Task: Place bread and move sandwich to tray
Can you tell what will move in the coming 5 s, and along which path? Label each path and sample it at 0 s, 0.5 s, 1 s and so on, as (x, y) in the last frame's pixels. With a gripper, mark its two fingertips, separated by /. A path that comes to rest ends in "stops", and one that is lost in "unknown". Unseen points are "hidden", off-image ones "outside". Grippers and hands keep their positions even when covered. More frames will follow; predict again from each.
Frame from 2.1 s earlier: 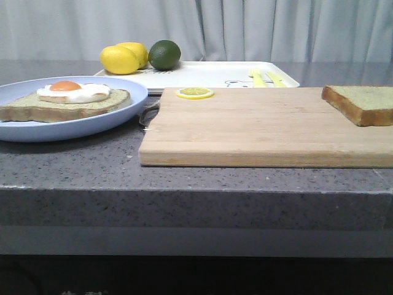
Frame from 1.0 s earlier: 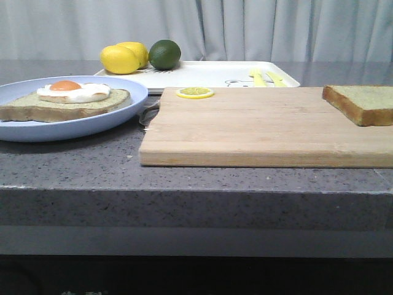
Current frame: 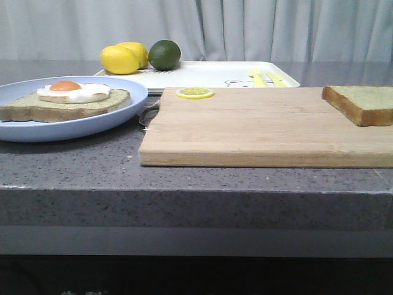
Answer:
plain bread slice: (375, 105) (375, 105) (375, 105) (375, 105) (375, 105) (375, 105) (375, 105) (374, 103) (358, 80) (265, 16) (89, 17)

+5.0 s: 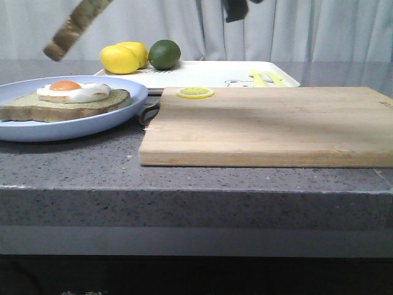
plain bread slice: (85, 17) (68, 39) (50, 61) (58, 74) (62, 79) stops
robot's right gripper: outside (91, 5)/(97, 17) (98, 30)/(104, 41) (93, 41)/(116, 75) (155, 1)/(185, 30) outside outside outside stops

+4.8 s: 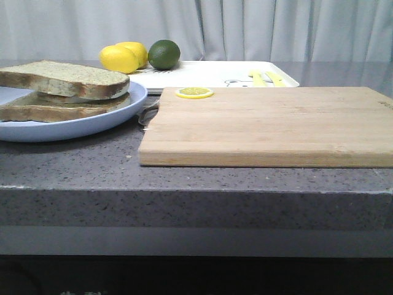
plain bread slice: (62, 80) (62, 80) (62, 80) (65, 74) (68, 69) (114, 49) (160, 30) (163, 50) stops
light blue plate: (60, 109) (60, 109) (60, 109) (63, 104) (65, 99) (111, 76) (157, 53) (158, 73) stops
bread slice with fried egg: (64, 103) (64, 103) (64, 103) (66, 100) (68, 96) (114, 72) (161, 49) (161, 68) stops
robot's left gripper: outside outside outside outside outside (66, 20)/(67, 18) (104, 56)/(105, 55) (101, 67)/(109, 58) (89, 25)/(102, 13) outside outside

